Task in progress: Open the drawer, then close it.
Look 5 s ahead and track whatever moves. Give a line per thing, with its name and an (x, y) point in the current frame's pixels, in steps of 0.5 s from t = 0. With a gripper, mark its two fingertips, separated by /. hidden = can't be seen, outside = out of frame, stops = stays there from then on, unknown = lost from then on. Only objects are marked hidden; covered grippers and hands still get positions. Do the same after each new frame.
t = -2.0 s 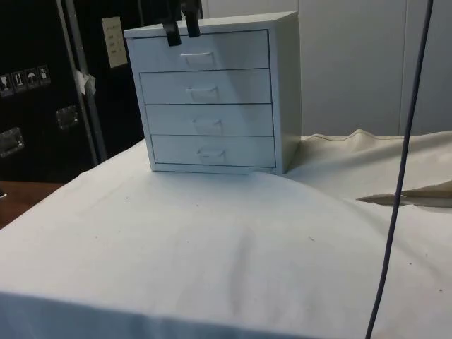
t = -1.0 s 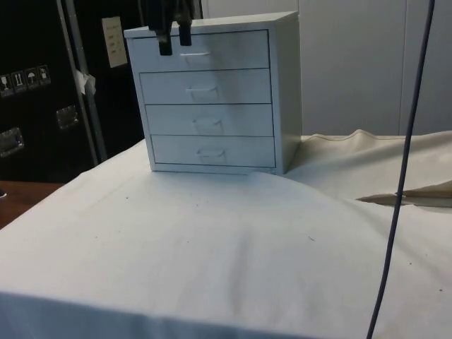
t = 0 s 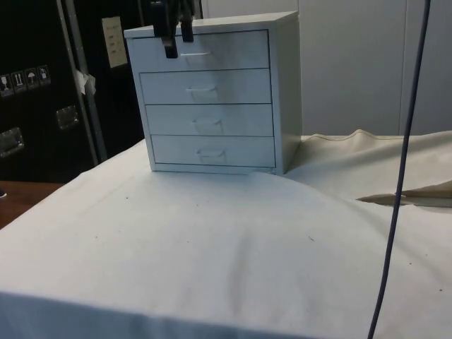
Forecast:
white metal drawer: (202, 52) (202, 52) (202, 52) (202, 52) (202, 52) (202, 52) (201, 52) (201, 52) (199, 51) (196, 51) (193, 54)
black robot gripper: (172, 57)/(188, 41) (175, 59)/(189, 38) (179, 63)/(191, 39) (184, 70)/(195, 43) (187, 79)/(197, 52) (192, 78)/(199, 60) (195, 70)/(198, 60) (196, 66)/(197, 60) (192, 63)/(194, 57) (187, 64)/(189, 57) (180, 68)/(182, 62)

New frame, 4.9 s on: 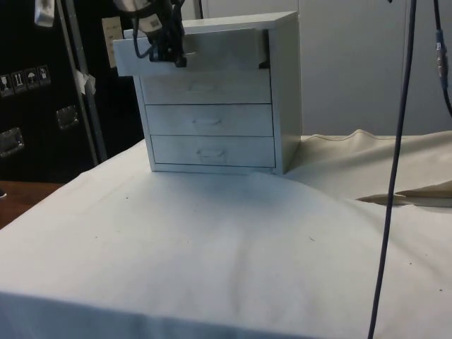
white metal drawer: (194, 53) (190, 58) (187, 62) (184, 65) (184, 66) (186, 73) (187, 77) stops
black robot gripper: (182, 66)/(184, 60) (175, 75)/(177, 69) (168, 84)/(170, 77) (164, 88)/(166, 81) (162, 89)/(166, 80) (160, 98)/(167, 67) (156, 105)/(166, 57) (148, 116)/(160, 66) (149, 133)/(161, 85) (153, 138)/(164, 91) (154, 139)/(165, 92)

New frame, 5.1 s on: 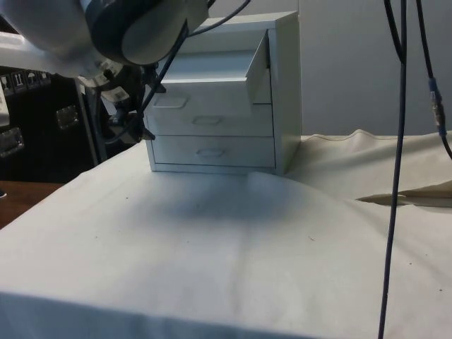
white metal drawer: (187, 77) (187, 77) (187, 77) (187, 77) (189, 73) (191, 64) (194, 57) (198, 54) stops
black robot gripper: (154, 139)/(165, 92) (157, 134)/(166, 99) (164, 119)/(166, 113) (175, 108)/(177, 103) (181, 95)/(184, 90) (184, 77)/(187, 72) (191, 62)/(194, 58) (200, 57)/(203, 54) (206, 54)/(208, 51) (201, 55)/(204, 51) (196, 57)/(199, 53)

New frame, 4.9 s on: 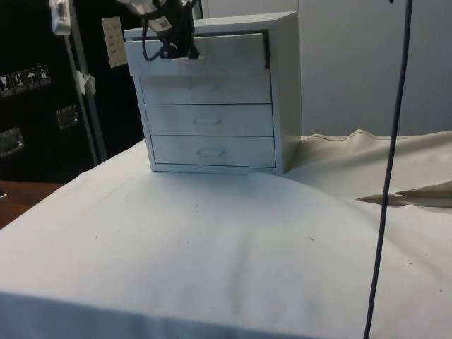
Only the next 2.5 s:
black robot gripper: (195, 59)/(198, 54) (203, 53)/(206, 49) (200, 54)/(203, 50) (198, 55)/(201, 51) (192, 60)/(195, 55) (186, 68)/(196, 49)

